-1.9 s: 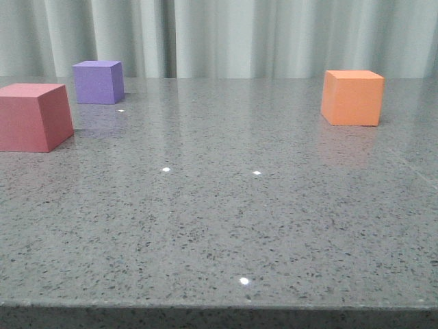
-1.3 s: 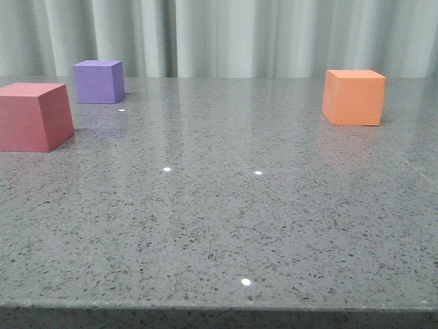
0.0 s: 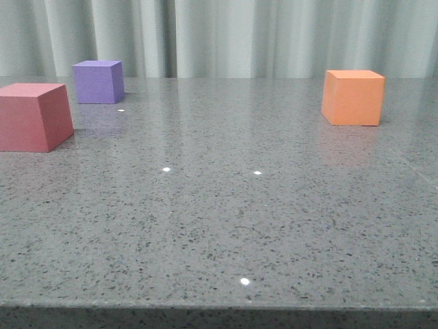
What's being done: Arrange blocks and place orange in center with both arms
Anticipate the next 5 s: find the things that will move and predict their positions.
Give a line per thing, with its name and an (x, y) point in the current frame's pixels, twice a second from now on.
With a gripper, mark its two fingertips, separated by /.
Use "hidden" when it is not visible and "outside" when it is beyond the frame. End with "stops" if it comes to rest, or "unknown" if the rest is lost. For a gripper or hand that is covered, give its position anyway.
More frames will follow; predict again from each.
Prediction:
orange block: (354, 97) (354, 97) (354, 97) (354, 97) (354, 97) (355, 89) (294, 66) (209, 72) (195, 92) stops
right gripper: outside outside outside (335, 38)/(403, 45) (326, 77)/(390, 80) (329, 91)/(385, 88) (267, 71)/(321, 68) (184, 78)/(232, 81) (168, 96)/(220, 99) (173, 76)/(236, 78) (219, 8)/(284, 7)

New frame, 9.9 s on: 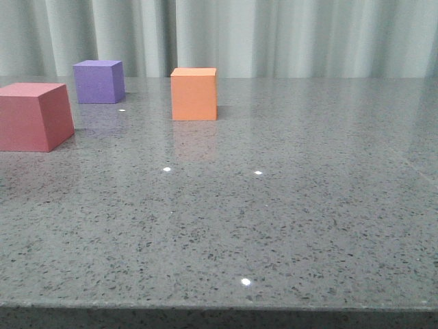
orange block: (194, 94) (194, 94) (194, 94) (194, 94) (194, 94) (192, 94) (172, 28) (97, 21) (59, 42) (69, 81) (72, 94)
left gripper: outside outside (153, 39)/(222, 36) (161, 54)/(229, 51) (163, 81)/(227, 81) (170, 92)/(216, 92) (149, 23)/(195, 23) (68, 14)/(119, 16) (28, 34)/(80, 39) (40, 74)/(88, 80) (45, 85)/(92, 92)

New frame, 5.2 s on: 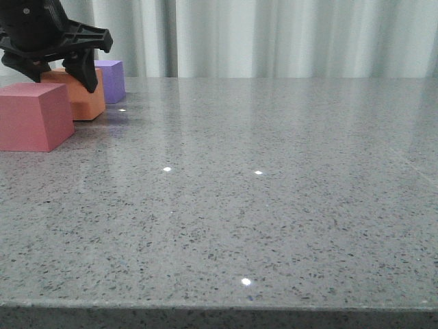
left gripper: (45, 86)/(92, 93) (28, 64)/(96, 64) outside outside outside outside outside outside outside outside outside

